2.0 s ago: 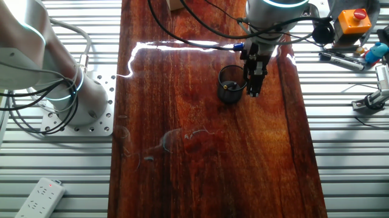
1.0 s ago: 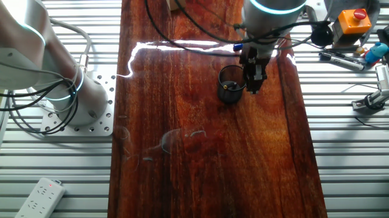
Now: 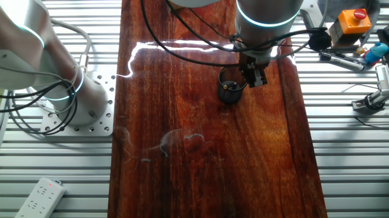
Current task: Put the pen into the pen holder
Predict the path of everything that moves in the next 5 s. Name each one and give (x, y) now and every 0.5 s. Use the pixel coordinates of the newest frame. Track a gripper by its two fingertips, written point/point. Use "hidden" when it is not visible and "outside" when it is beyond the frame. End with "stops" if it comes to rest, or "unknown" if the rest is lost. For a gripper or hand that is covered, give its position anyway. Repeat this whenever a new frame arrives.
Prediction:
gripper: (248, 79)/(248, 79) (248, 79)/(248, 79) (248, 79)/(248, 79) (249, 78)/(249, 78) (255, 72)/(256, 77) (260, 66)/(264, 79) (266, 61)/(269, 74) (272, 56)/(275, 68) (271, 50)/(274, 62) (267, 49)/(270, 60) (267, 50)/(270, 61)

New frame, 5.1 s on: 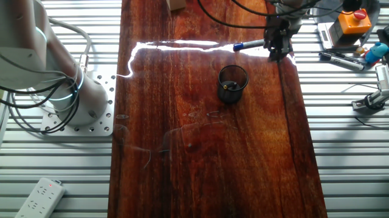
gripper: (267, 50)/(270, 61) (268, 53)/(270, 59) (268, 55)/(269, 57) (268, 56)/(268, 56) (268, 55)/(269, 56) (255, 44)/(261, 54) (246, 33)/(251, 42) (244, 34)/(247, 43) (243, 34)/(247, 43) (246, 36)/(248, 42) (249, 36)/(251, 41)

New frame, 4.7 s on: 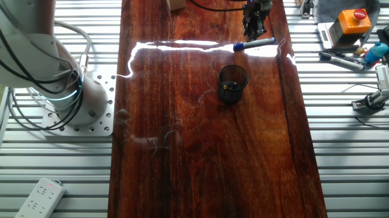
gripper: (247, 37)/(249, 41) (249, 38)/(251, 42) (252, 39)/(254, 45) (250, 40)/(253, 47) (252, 41)/(253, 46) (251, 42)/(253, 46) (251, 42)/(253, 46) (251, 42)/(252, 46) (250, 40)/(253, 48) stops

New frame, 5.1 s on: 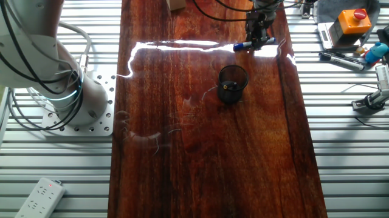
white marker pen with blue cap: (254, 44) (254, 44) (254, 44) (254, 44) (254, 42) (255, 39) (256, 36) (249, 41) (233, 48) (218, 53) (214, 55)
gripper: (249, 41)/(253, 50) (247, 41)/(250, 50) (244, 41)/(248, 50) (243, 44)/(245, 49) (244, 45)/(245, 47) (246, 40)/(247, 43) (247, 35)/(248, 38) (237, 44)/(238, 47) (221, 52)/(223, 55) (208, 54)/(210, 57) (203, 56)/(205, 60)

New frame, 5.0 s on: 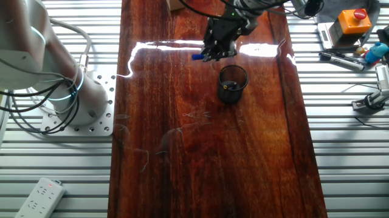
white marker pen with blue cap: (214, 55) (212, 58) (217, 66) (221, 72) (225, 76) (227, 79) (228, 82) stops
gripper: (203, 56)/(205, 60) (201, 61)/(203, 64) (206, 66)/(208, 70) (213, 75)/(215, 79) (215, 79)/(218, 82) (217, 81)/(220, 84) (216, 78)/(221, 86) (215, 73)/(222, 85) stops

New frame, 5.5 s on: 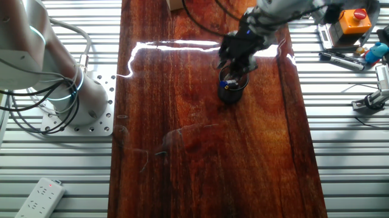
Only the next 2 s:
gripper: (222, 67)/(229, 78) (253, 50)/(253, 50) (266, 48)/(266, 48) (266, 58)/(266, 58) (267, 60)/(267, 60)

